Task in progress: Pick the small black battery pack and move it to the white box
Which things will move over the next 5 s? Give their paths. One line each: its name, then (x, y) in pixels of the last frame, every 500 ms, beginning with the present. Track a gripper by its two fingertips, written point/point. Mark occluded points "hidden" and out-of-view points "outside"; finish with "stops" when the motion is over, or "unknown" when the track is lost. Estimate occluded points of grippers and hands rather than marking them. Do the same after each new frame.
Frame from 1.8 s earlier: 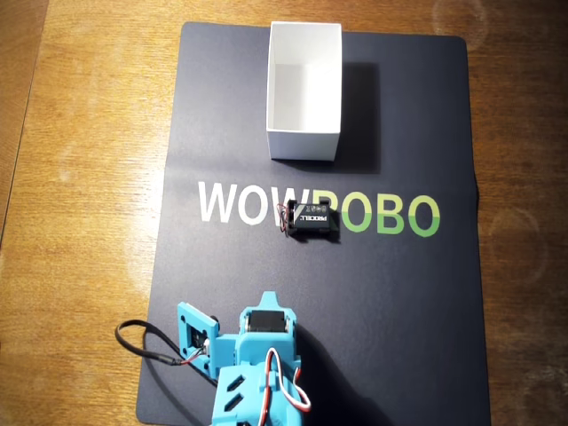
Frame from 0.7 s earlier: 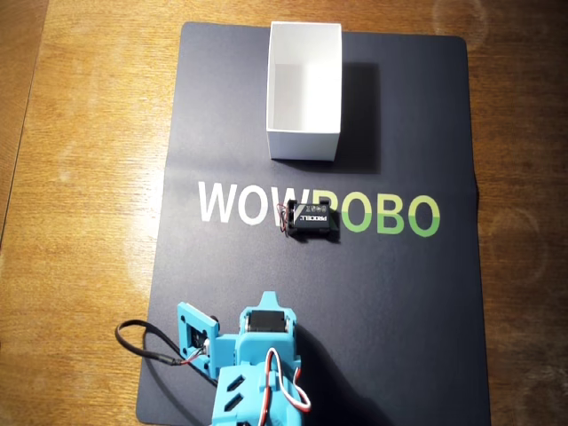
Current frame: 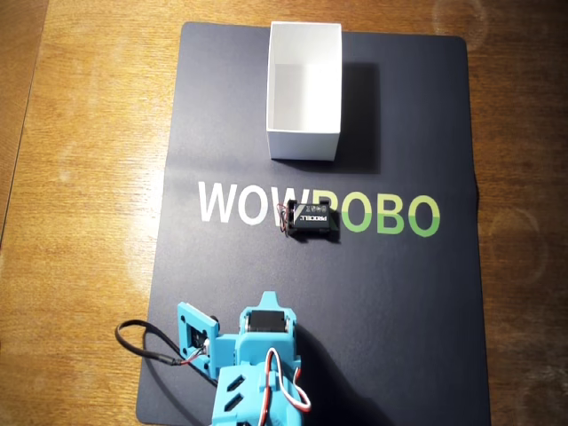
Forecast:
blue robot gripper: (269, 292)/(269, 299) (269, 292)/(269, 299) (269, 292)/(269, 299) (266, 292)/(266, 299) (259, 276)/(260, 284) (270, 231)/(270, 241) (305, 190)/(305, 209) (325, 185)/(325, 227) (319, 185)/(318, 235) (314, 188)/(313, 236) (311, 190)/(310, 237)

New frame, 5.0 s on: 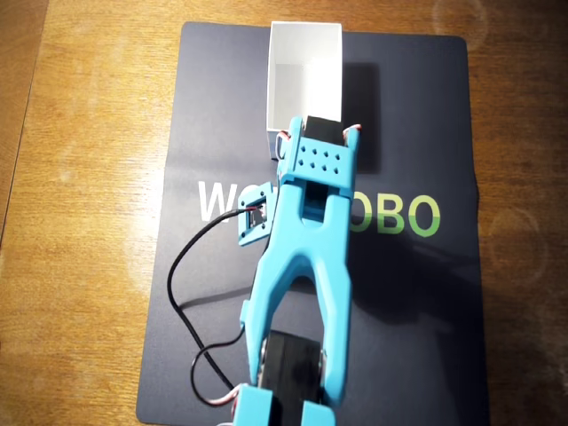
blue robot gripper: (311, 190)/(310, 237) (299, 189)/(300, 235) (302, 191)/(303, 236) (304, 196)/(305, 235) (307, 200)/(307, 233) (309, 204)/(308, 233) (308, 204)/(307, 234) (296, 185)/(298, 216) (283, 108)/(294, 141) (287, 26)/(311, 60) (290, 26)/(318, 54)

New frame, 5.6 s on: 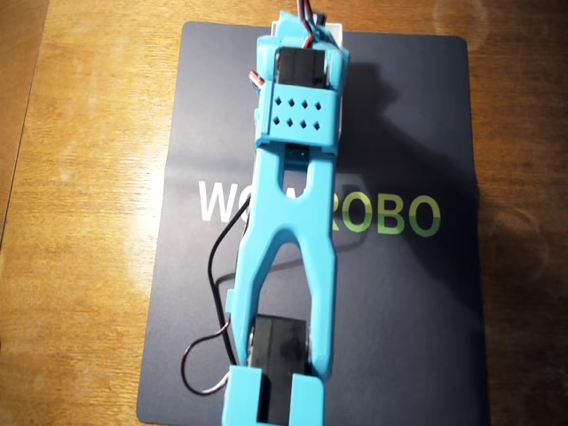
small black battery pack: (309, 41) (310, 56) (308, 58) hidden hidden hidden hidden hidden (295, 104) stops
blue robot gripper: (293, 25)/(326, 46) (293, 43)/(326, 60) (291, 44)/(324, 62) (284, 92)/(317, 104) (281, 74)/(319, 90) (279, 55)/(320, 76) (278, 60)/(315, 89) (281, 100)/(301, 141) (284, 142)/(288, 194) (281, 196)/(283, 243) (279, 249)/(278, 293)

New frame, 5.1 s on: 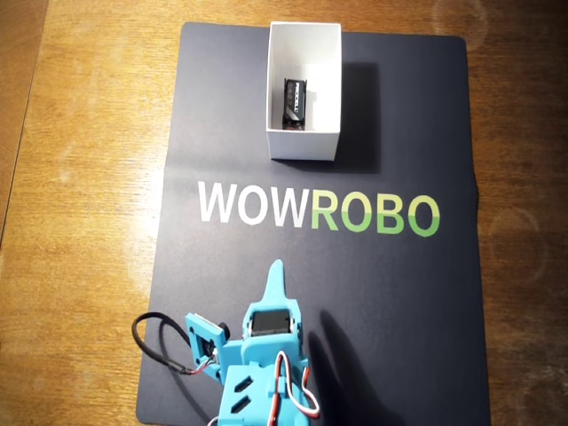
blue robot gripper: (279, 260)/(277, 303) (280, 277)/(278, 301) (280, 292)/(280, 299) stops

